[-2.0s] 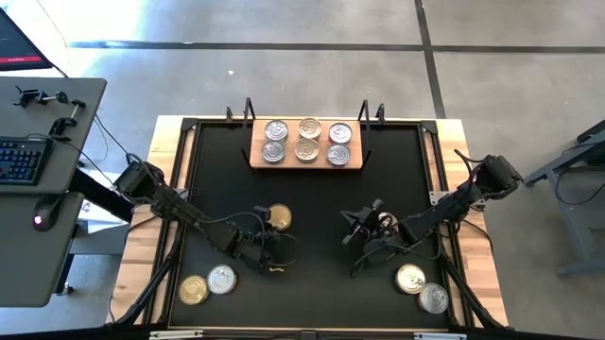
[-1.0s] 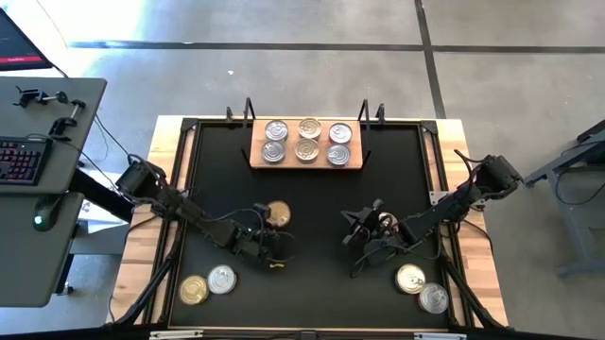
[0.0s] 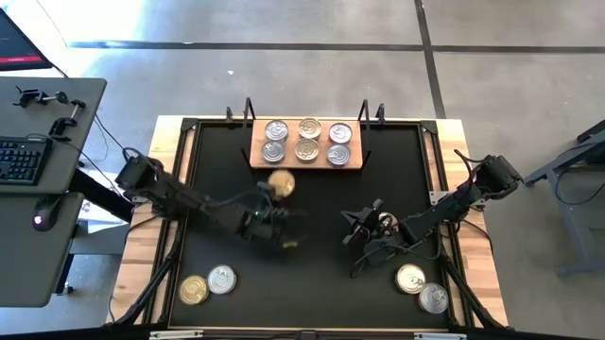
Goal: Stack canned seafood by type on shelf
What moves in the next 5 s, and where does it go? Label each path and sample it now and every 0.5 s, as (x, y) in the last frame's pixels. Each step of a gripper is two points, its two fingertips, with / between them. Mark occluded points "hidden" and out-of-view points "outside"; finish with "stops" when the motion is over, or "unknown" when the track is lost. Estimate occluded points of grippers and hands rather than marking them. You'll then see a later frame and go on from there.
gold can with green label: (281, 184) (278, 134) (277, 131) stops
left gripper: (269, 185)/(291, 193) (267, 136)/(289, 141) (266, 133)/(288, 138) (265, 131)/(288, 134) (264, 129)/(288, 133) (263, 128)/(290, 134) (261, 131)/(289, 137) (257, 142)/(285, 149) (251, 161)/(274, 172) (242, 193)/(256, 210) (232, 224)/(237, 247)

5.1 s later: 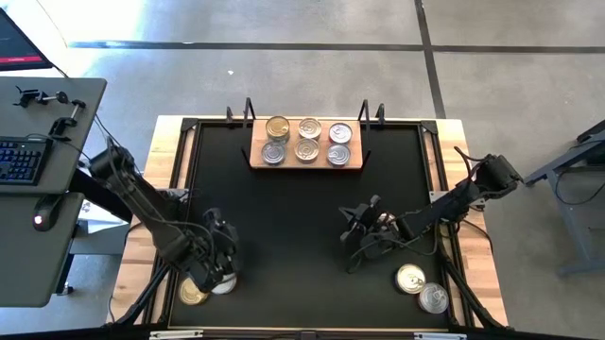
pull-tab can with blue and pink label: (386, 224) (384, 224) (384, 224) (383, 225) (337, 235) (307, 237) (307, 237) (307, 234) (303, 226) (306, 217) (315, 205)
left gripper: (230, 230)/(233, 255) (248, 238)/(248, 257) (268, 235)/(266, 245) (274, 228)/(272, 237) (275, 228)/(273, 237) (281, 229)/(278, 241) (301, 225)/(294, 250) (308, 222)/(301, 247) (301, 214)/(301, 238) (300, 205)/(306, 226) (306, 182)/(310, 196)
right gripper: (338, 208)/(340, 240) (341, 208)/(342, 234) (354, 212)/(353, 223) (380, 212)/(381, 237) (336, 221)/(340, 247) (310, 221)/(316, 247) (328, 230)/(331, 242) (328, 236)/(333, 247) (338, 247)/(341, 255) (340, 243)/(341, 252) (339, 238)/(341, 249)

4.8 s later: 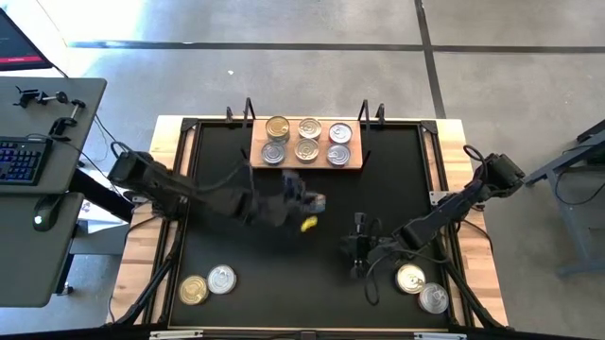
pull-tab can with blue and pink label: (313, 203) (319, 209) (324, 207) (331, 205) (335, 207) (328, 220) (305, 231) (299, 230) stops
left gripper: (305, 188)/(311, 202) (308, 172)/(308, 188) (320, 196)/(316, 216) (327, 195)/(324, 214) (331, 198)/(329, 217) (324, 211)/(321, 229) (301, 220)/(295, 239) (294, 218)/(289, 238) (296, 217)/(292, 238) (298, 216)/(295, 238) (301, 215)/(298, 238)
right gripper: (340, 239)/(341, 250) (337, 237)/(339, 246) (339, 237)/(342, 246) (339, 237)/(342, 246) (347, 236)/(349, 245) (359, 232)/(358, 242) (344, 219)/(343, 238) (312, 220)/(314, 243) (306, 219)/(308, 242) (300, 218)/(301, 240) (298, 218)/(298, 239)

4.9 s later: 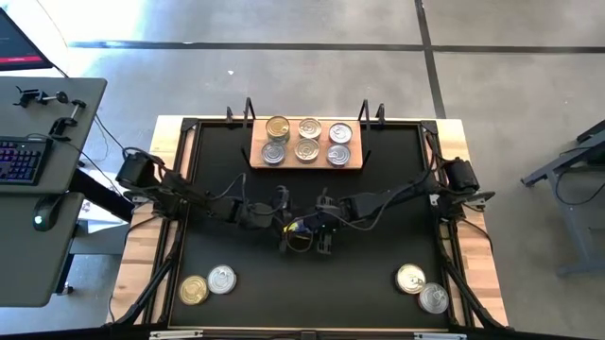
pull-tab can with blue and pink label: (300, 228) (301, 228) (292, 211) (296, 210) (299, 209) (305, 209) (309, 210) (309, 208) (307, 204) (308, 204) (310, 210)
left gripper: (301, 215)/(298, 238) (302, 215)/(299, 238) (287, 200)/(292, 223) (289, 201)/(297, 222) (291, 201)/(302, 221) (296, 202)/(308, 222) (301, 201)/(311, 222) (303, 198)/(311, 220) (298, 198)/(312, 215) (297, 200)/(314, 215) (300, 203)/(314, 221)
right gripper: (297, 217)/(297, 239) (302, 219)/(302, 240) (324, 225)/(323, 246) (331, 230)/(331, 246) (338, 235)/(338, 246) (342, 237)/(342, 246) stops

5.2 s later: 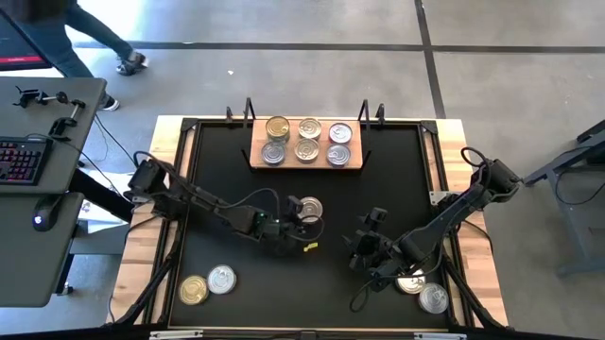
right gripper: (344, 237)/(345, 246) (344, 237)/(345, 246) (344, 237)/(345, 246) (344, 237)/(345, 246) (344, 237)/(345, 246) (344, 237)/(345, 246) (344, 237)/(345, 246) (344, 237)/(345, 246) (344, 237)/(345, 246) (344, 237)/(345, 246) (336, 219)/(335, 233)

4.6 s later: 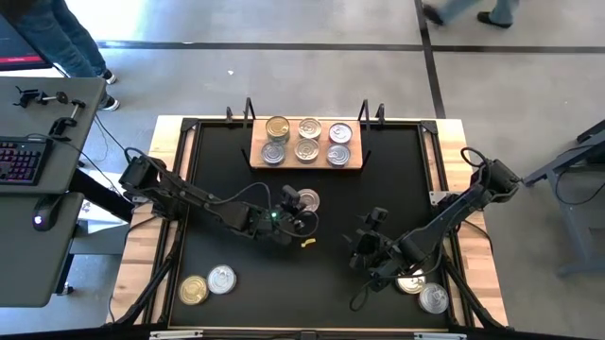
pull-tab can with blue and pink label: (306, 201) (306, 201) (306, 201) (302, 201) (310, 204) (312, 196) (309, 177) (303, 158) (296, 144) (289, 143) (288, 144)
left gripper: (296, 195)/(311, 212) (298, 193)/(309, 213) (301, 191)/(307, 213) (298, 191)/(304, 213) (304, 194)/(311, 216) (306, 186)/(313, 208) (302, 168)/(312, 189) (296, 150)/(309, 169) (289, 138)/(305, 154) (284, 138)/(301, 155) (277, 137)/(295, 155)
right gripper: (344, 237)/(345, 246) (334, 214)/(333, 230) (323, 192)/(320, 214) (312, 191)/(309, 214) (313, 192)/(310, 216) (314, 184)/(312, 208) (313, 166)/(310, 190) (310, 150)/(308, 173) (308, 140)/(306, 163) (309, 139)/(308, 162) (311, 149)/(309, 172)

